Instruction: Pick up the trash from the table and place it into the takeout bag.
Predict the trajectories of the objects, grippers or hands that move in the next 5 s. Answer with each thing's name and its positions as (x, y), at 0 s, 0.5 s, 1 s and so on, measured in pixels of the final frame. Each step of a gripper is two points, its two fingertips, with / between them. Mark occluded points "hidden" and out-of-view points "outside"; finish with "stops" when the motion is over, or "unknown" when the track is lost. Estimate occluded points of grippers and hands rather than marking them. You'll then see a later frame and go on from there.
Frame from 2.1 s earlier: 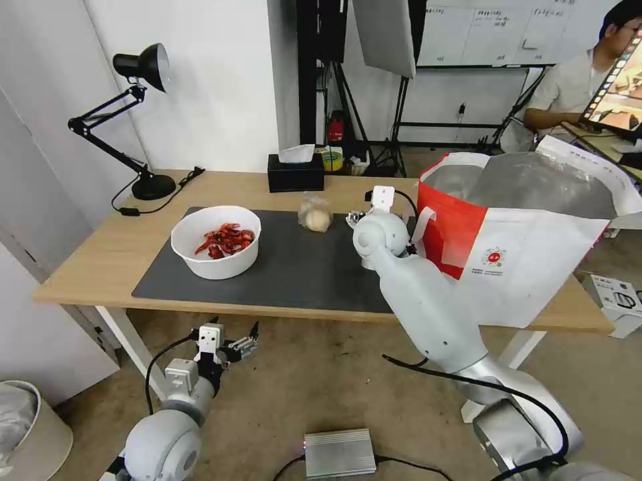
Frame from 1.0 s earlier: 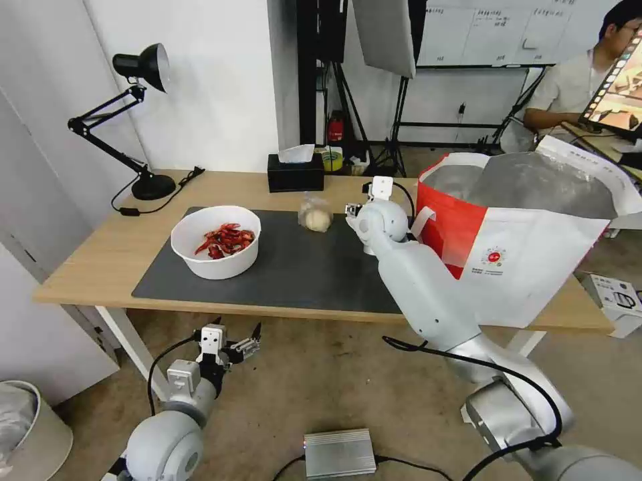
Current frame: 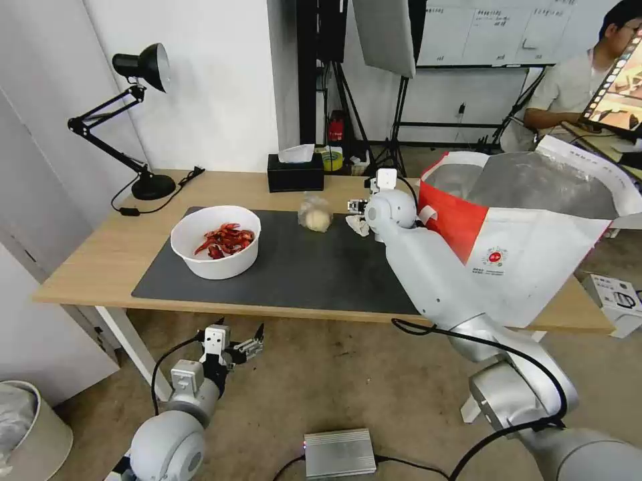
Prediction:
robot's right gripper: (389, 205)/(354, 204) (386, 207)/(352, 206) (385, 211)/(352, 212) (382, 214)/(350, 215) (380, 216)/(347, 218) (379, 218)/(347, 219) (375, 221)/(344, 222) (373, 224)/(343, 225) (374, 226)/(344, 226) (374, 228)/(346, 228) (368, 228)/(353, 228)

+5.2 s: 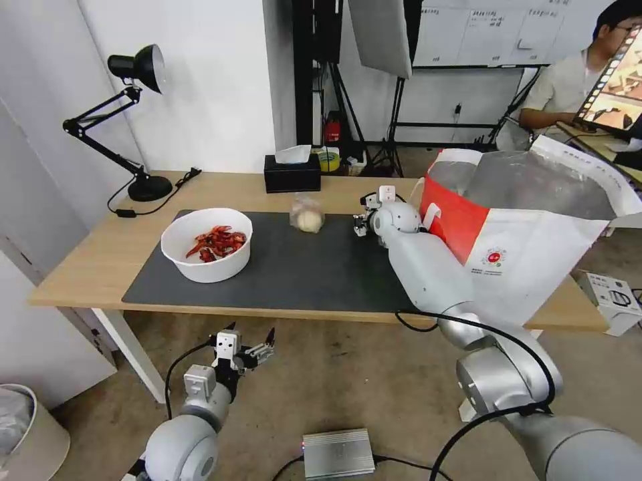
crumpled white tissue: (365, 222) (365, 214) (366, 205) (366, 196) (365, 185) (363, 182) (370, 190) (401, 162) (462, 138) (523, 114) hidden
robot's right gripper: (363, 228)/(357, 228) (361, 227)/(361, 227) (362, 212)/(362, 212) (363, 198)/(363, 198) (364, 189)/(364, 189) (362, 187)/(362, 187) (371, 197)/(370, 197) (400, 168)/(400, 168) (453, 127)/(453, 127) (516, 124)/(516, 124) (521, 141)/(521, 141)

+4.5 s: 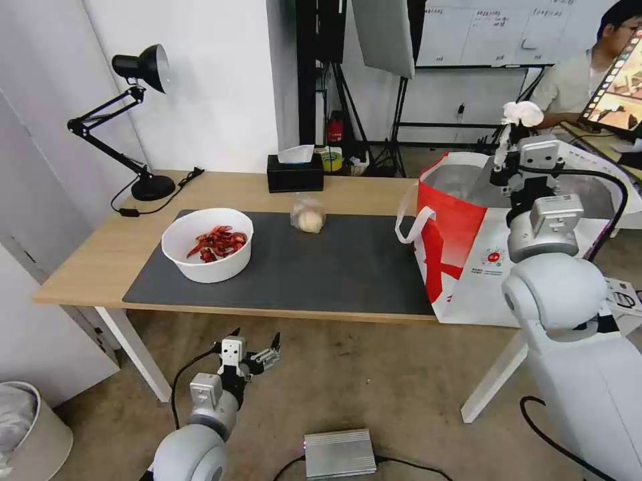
robot's left gripper: (238, 330)/(279, 334) (239, 330)/(280, 334) (239, 330)/(281, 334) (237, 329)/(278, 333) (237, 328)/(278, 332) (231, 327)/(273, 330) (226, 321)/(268, 323) stops
robot's right gripper: (516, 124)/(516, 124) (521, 141)/(521, 141) (536, 146)/(502, 149) (549, 152)/(483, 158) (518, 136)/(456, 139) (425, 212)/(380, 222) (422, 283)/(379, 292) (433, 303)/(387, 309) (437, 302)/(390, 309) (435, 300)/(389, 308) (417, 298)/(372, 308)

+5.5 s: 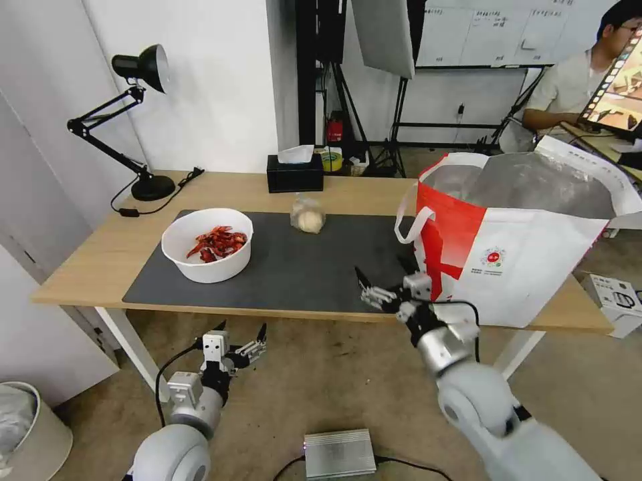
robot's left gripper: (224, 324)/(266, 325) (222, 326)/(264, 327) (221, 326)/(264, 327) (223, 329)/(266, 330) (222, 328)/(264, 329) (224, 329)/(266, 330) (227, 330)/(269, 332) (230, 331)/(272, 332) stops
robot's right gripper: (398, 256)/(356, 268) (381, 236)/(342, 248) (363, 223)/(328, 233) (350, 217)/(316, 227) (340, 211)/(306, 219) (333, 208)/(300, 213) (331, 208)/(299, 214) (331, 215)/(300, 221) (330, 215)/(300, 222) (323, 216)/(303, 221) (315, 219)/(311, 220)

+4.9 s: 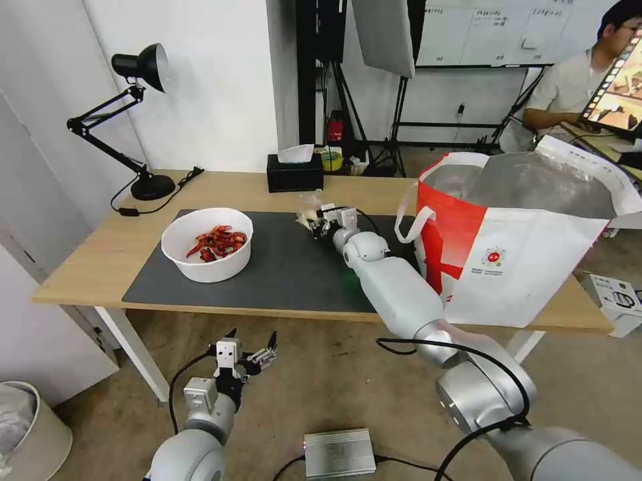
bun in clear plastic bag: (312, 211) (317, 211) (331, 209) (324, 217) (339, 231) (390, 204) (460, 149) (509, 134) (547, 134) (531, 145) hidden
robot's right gripper: (316, 219)/(310, 221) (320, 219)/(319, 219) (334, 218)/(333, 218) (327, 226)/(326, 227) (339, 242)/(338, 243) (379, 221)/(378, 222) (454, 153)/(451, 153) (522, 137)/(520, 137) (542, 147)/(540, 147) (539, 161)/(517, 161) (557, 163)/(499, 162)

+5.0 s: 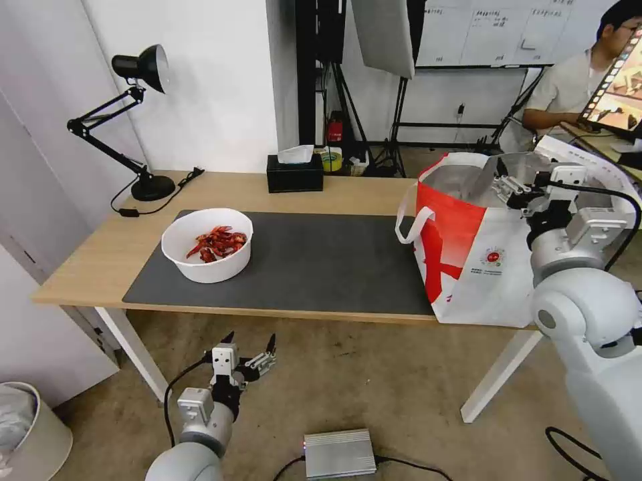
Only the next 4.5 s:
robot's left gripper: (232, 335)/(275, 336) (232, 335)/(275, 337) (230, 333)/(273, 334) (230, 332)/(273, 333) (231, 333)/(273, 334) (231, 333)/(273, 334) (231, 333)/(274, 334) (229, 332)/(272, 333) (209, 316)/(253, 315) (167, 283)/(213, 278)
robot's right gripper: (557, 163)/(499, 162) (536, 147)/(475, 150) (438, 161)/(391, 178) (403, 247)/(363, 261) (420, 275)/(376, 285) (421, 282)/(376, 292) (424, 299)/(379, 307) (424, 309)/(378, 317) stops

